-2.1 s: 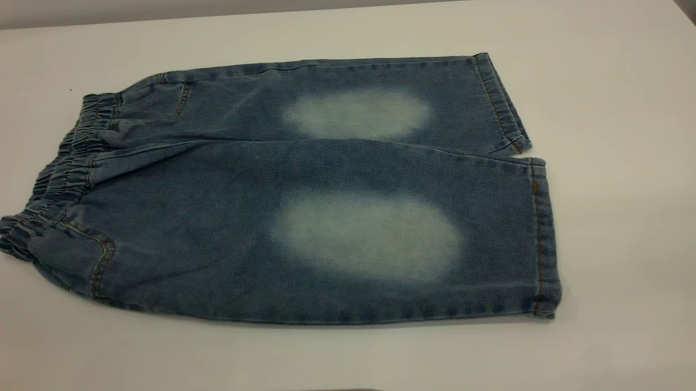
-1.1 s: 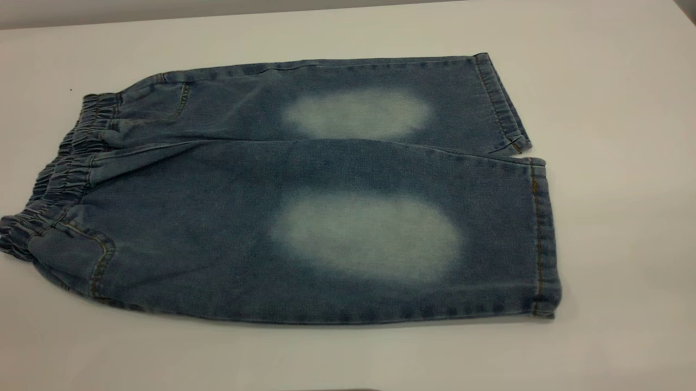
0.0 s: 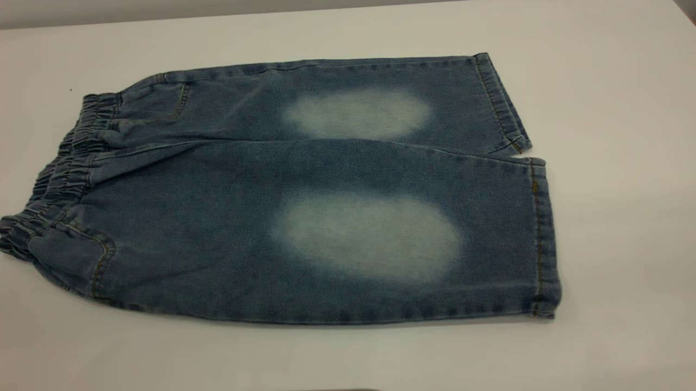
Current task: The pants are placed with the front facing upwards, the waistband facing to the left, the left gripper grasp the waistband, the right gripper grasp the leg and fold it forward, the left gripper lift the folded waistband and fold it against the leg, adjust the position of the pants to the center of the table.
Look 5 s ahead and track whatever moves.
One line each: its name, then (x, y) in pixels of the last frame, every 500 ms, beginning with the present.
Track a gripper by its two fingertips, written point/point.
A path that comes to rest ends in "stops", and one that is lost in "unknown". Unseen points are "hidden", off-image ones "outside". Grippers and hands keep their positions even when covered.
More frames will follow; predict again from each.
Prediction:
blue denim pants: (302, 191) (302, 191) (302, 191) (302, 191) (302, 191) (302, 191) (302, 191) (297, 194) (300, 194) (315, 195) (317, 195)
robot's left gripper: outside outside outside outside/(15, 199) outside/(56, 199) (3, 225)/(60, 202) (23, 262)/(77, 237) (47, 250)/(56, 247) (74, 184)/(82, 182) (129, 163)/(138, 162) (148, 151)/(156, 150)
robot's right gripper: outside outside outside (644, 75)/(686, 99) (637, 63)/(677, 89) (638, 62)/(679, 87) (638, 61)/(679, 86) (636, 82)/(678, 113) (608, 221)/(652, 255) (557, 271)/(594, 307) (537, 296)/(571, 333)

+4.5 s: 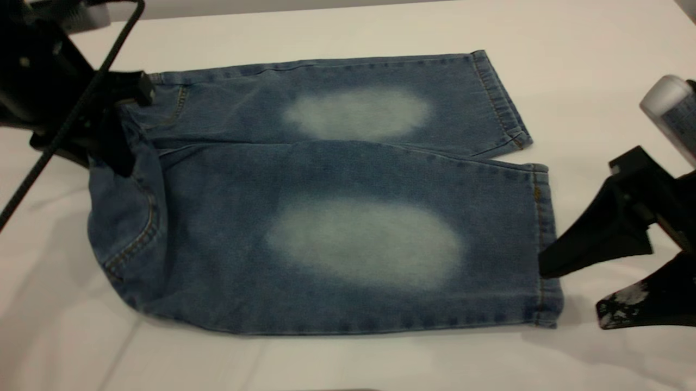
blue denim pants: (315, 195) (317, 195) (319, 195) (323, 191) (336, 171) (341, 161) (344, 144) (341, 105) (329, 100) (315, 96) (306, 96)
robot's left gripper: (128, 165)/(137, 164) (148, 151)/(156, 150) (148, 149)/(156, 148) (148, 149)/(156, 148) (166, 149)/(174, 149) (181, 160)/(189, 158) (141, 140)/(150, 135) (147, 93)/(153, 85) (155, 76)/(158, 67) (137, 85)/(139, 75) (121, 73)/(125, 64)
robot's right gripper: (558, 271)/(596, 307) (538, 296)/(572, 334) (517, 293)/(547, 332) (520, 297)/(527, 306) (577, 212)/(578, 215) (598, 122)/(599, 125) (612, 32)/(612, 36) outside outside outside (533, 1)/(533, 3)

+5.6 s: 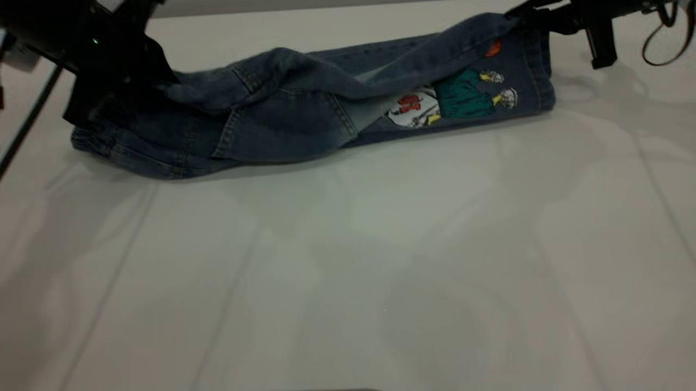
blue denim pants: (313, 102) (311, 99) (308, 99) (307, 96) (306, 93) stops
robot's left gripper: (171, 99)/(175, 92) (169, 107)/(173, 100) (144, 119)/(165, 93) (141, 74)/(163, 45) (153, 40)/(166, 5) outside (52, 74)/(89, 36) (80, 138)/(112, 101) (92, 147)/(123, 113) (111, 136)/(120, 125) (74, 73)/(79, 69)
robot's right gripper: (522, 19)/(522, 21) (511, 22)/(512, 25) outside/(510, 21) outside/(503, 19) outside/(502, 21) (484, 5)/(496, 41) (442, 15)/(456, 51) (439, 17)/(454, 52) (440, 19)/(454, 54) (424, 21)/(439, 56) (302, 22)/(329, 49)

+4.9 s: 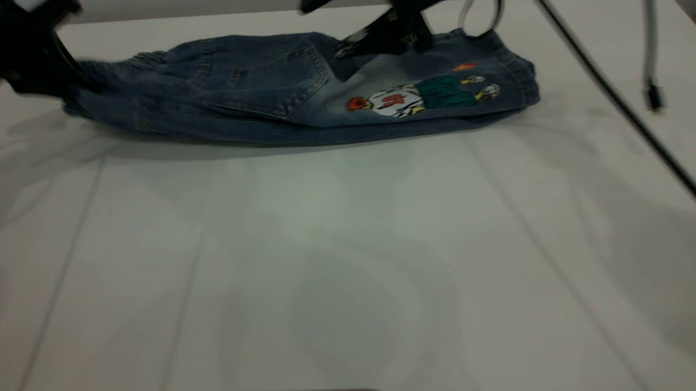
blue denim pants: (307, 88) (302, 90) (296, 91) (301, 95) (318, 100) (335, 105) (345, 103) (355, 102) stops
robot's left gripper: (86, 94)/(91, 90) outside outside outside outside (370, 36)/(379, 36) outside outside stops
robot's right gripper: (317, 10)/(341, 41) (247, 103)/(278, 121) (266, 69)/(297, 84) (368, 83)/(398, 86) outside outside outside outside outside (355, 24)/(387, 16) (380, 117)/(408, 107)

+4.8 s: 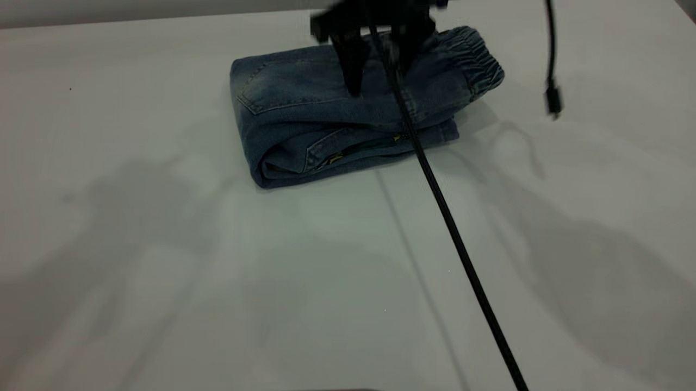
robot's right gripper: (367, 82)/(397, 73) (385, 124)/(413, 114) (378, 125)/(409, 122) (365, 47)/(400, 45) outside outside stops

